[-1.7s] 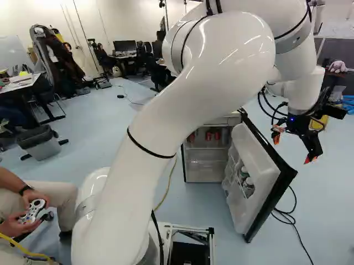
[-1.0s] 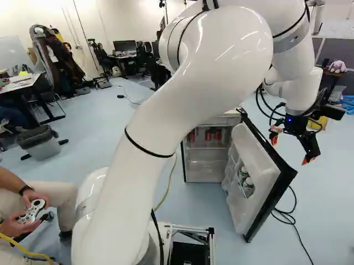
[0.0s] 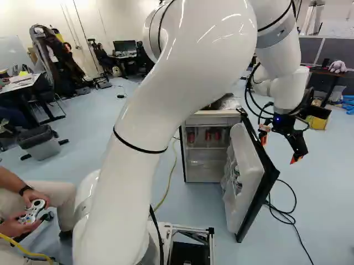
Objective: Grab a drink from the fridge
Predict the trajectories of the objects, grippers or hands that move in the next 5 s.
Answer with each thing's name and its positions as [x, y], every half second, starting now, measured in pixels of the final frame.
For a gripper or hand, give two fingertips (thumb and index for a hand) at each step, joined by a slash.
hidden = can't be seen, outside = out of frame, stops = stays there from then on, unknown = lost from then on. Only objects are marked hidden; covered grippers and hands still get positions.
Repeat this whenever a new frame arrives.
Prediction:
black mini fridge door: [249, 175] [240, 174] [232, 172] [226, 170] [222, 166] [219, 163] [217, 161] [216, 159] [215, 158] [214, 156] [213, 155]
robot gripper: [263, 146]/[291, 164] [256, 146]/[283, 163] [248, 145]/[274, 162] [239, 145]/[265, 161] [231, 145]/[256, 161] [223, 145]/[247, 160] [214, 145]/[238, 159] [205, 145]/[229, 157] [199, 143]/[222, 154] [195, 140]/[218, 149] [191, 137]/[214, 145]

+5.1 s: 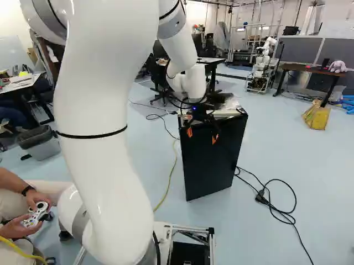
robot gripper: [190, 137]/[213, 144] [189, 134]/[211, 141] [187, 132]/[209, 137] [186, 130]/[208, 134] [185, 128]/[207, 132] stops

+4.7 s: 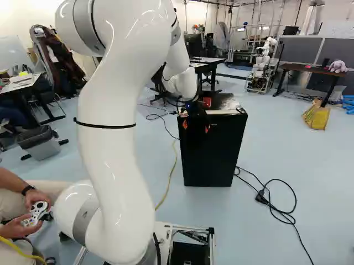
robot gripper: [185, 129]/[206, 133] [184, 125]/[205, 130] [183, 122]/[204, 127] [181, 118]/[202, 123] [182, 109]/[204, 113] [186, 102]/[208, 105] [189, 99]/[210, 102] [191, 100]/[211, 102] [193, 101]/[213, 103] [195, 102]/[215, 103] [196, 102]/[216, 103]

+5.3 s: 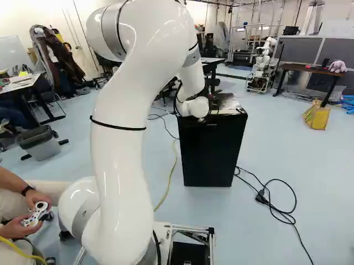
red soda can: [207, 100] hidden hidden hidden hidden hidden hidden hidden hidden hidden [189, 99]
white game controller: [35, 215] [35, 215] [35, 215] [35, 215] [35, 215] [35, 215] [32, 219] [27, 225] [23, 230] [15, 230] [7, 231]
robot gripper: [197, 101]/[216, 103] [198, 100]/[217, 102] [199, 100]/[217, 101] [201, 100]/[214, 101] [202, 100]/[213, 101] [202, 100]/[212, 101] [202, 98]/[211, 99] [201, 96]/[210, 97] [200, 93]/[209, 94] [194, 96]/[203, 97] [187, 99]/[197, 100]
hand on the left: [30, 215]/[41, 222] [29, 219]/[41, 222] [29, 220]/[41, 222] [29, 216]/[42, 222] [30, 218]/[42, 223] [31, 220]/[41, 223] [27, 225]/[37, 228] [22, 231]/[32, 235] [17, 236]/[28, 241] [10, 237]/[18, 243] [3, 238]/[9, 245]
hand on the right: [34, 211]/[49, 209] [39, 205]/[49, 209] [33, 209]/[49, 209] [39, 206]/[49, 209] [38, 207]/[49, 209] [37, 207]/[49, 210] [34, 212]/[46, 214] [31, 218]/[43, 219] [28, 223]/[40, 224] [19, 225]/[32, 225] [11, 226]/[24, 226]

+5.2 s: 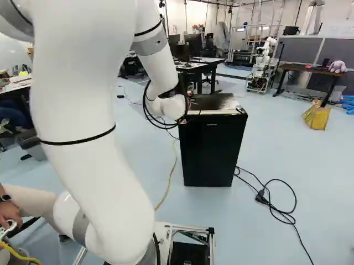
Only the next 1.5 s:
red soda can: [189, 99] [177, 108] [169, 117] [165, 123]
white game controller: [4, 231] [12, 220] [12, 220] [2, 227]
robot gripper: [184, 100]/[194, 101] [172, 109]/[183, 110] [163, 118]/[176, 119] [159, 123]/[173, 124]
hand on the left: [0, 239]/[6, 246] [8, 225]/[17, 230] [12, 223]/[19, 229] [8, 231]/[12, 235]
hand on the right: [7, 227]/[20, 227] [13, 219]/[24, 219] outside outside

